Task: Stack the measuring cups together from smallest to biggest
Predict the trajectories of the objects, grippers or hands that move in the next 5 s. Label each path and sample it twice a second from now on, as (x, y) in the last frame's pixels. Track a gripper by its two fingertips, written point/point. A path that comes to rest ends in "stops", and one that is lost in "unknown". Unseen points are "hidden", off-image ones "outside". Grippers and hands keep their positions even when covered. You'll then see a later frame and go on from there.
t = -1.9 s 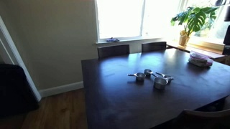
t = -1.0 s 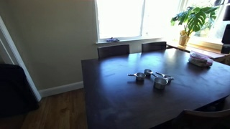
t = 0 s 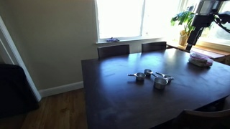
gripper: (193, 45)/(188, 50) (192, 46)/(187, 51) (185, 54)/(180, 59) (181, 58)/(176, 63) (180, 59)/(175, 64) (176, 65)/(169, 69) (173, 69)/(165, 72) (172, 72)/(164, 75) (170, 74)/(162, 77) (171, 75)/(163, 78) (170, 78)/(165, 80)

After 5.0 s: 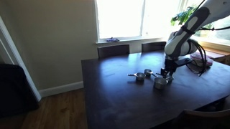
smallest metal measuring cup: (167, 77) (172, 78) (175, 74) (163, 69) (154, 64) (152, 61) (149, 63) (148, 67) (148, 70) (153, 73) (160, 75)
small metal measuring cup: (149, 73) (149, 73) (149, 73) (149, 73) (149, 73) (149, 73) (149, 73) (149, 73) (149, 73) (155, 75) (164, 78)
gripper: (170, 78)/(165, 80) (171, 78)/(168, 79) (177, 70)/(174, 71) (159, 67)/(157, 67) (152, 62)/(150, 62) (151, 58)/(149, 59) (148, 61)/(146, 61) (146, 65)/(144, 65) (146, 68)/(144, 68) (149, 71)/(147, 71) (157, 74)/(155, 75)

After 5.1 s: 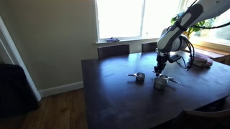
gripper: (159, 75)/(158, 76) (163, 74)/(160, 77) (163, 74)/(160, 77) (163, 74)/(160, 77) (163, 72)/(159, 76) (163, 66)/(158, 70) (165, 65)/(160, 68) (166, 64)/(161, 68) (166, 64)/(161, 68) (162, 64)/(158, 67) (152, 63)/(149, 67)

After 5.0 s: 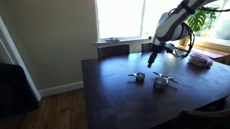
gripper: (152, 63)/(149, 67) (146, 66)/(144, 71) (143, 69)/(142, 75) (141, 74)/(141, 78) (141, 76)/(141, 77) (143, 74)/(143, 75) (146, 69)/(146, 70) (146, 69)/(146, 72) (145, 70)/(145, 76) (144, 72)/(144, 77) (143, 74)/(143, 80)

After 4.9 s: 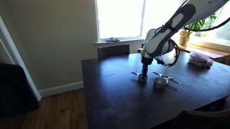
medium metal measuring cup: (142, 77) (142, 77) (142, 77) (144, 73) (152, 69) (160, 72) (161, 74) (161, 77) (161, 79) (160, 80) (159, 81)
gripper: (143, 73)/(143, 79) (143, 75)/(143, 81) (143, 76)/(143, 81) (144, 72)/(144, 77) (154, 68)/(154, 73) (162, 71)/(163, 76) (164, 73)/(164, 79) (162, 76)/(163, 82) (161, 77)/(161, 84) (159, 74)/(160, 82) (160, 69)/(160, 76)

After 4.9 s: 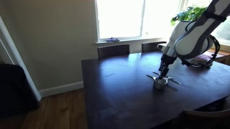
gripper: (160, 71)/(160, 79) (163, 63)/(160, 69) (168, 64)/(162, 68) (167, 71)/(159, 73) (166, 74)/(158, 77) (169, 76)/(161, 79) (169, 76)/(161, 79) (170, 77)/(163, 81) (169, 79)/(163, 81) (168, 78)/(163, 81) (165, 76)/(161, 79)

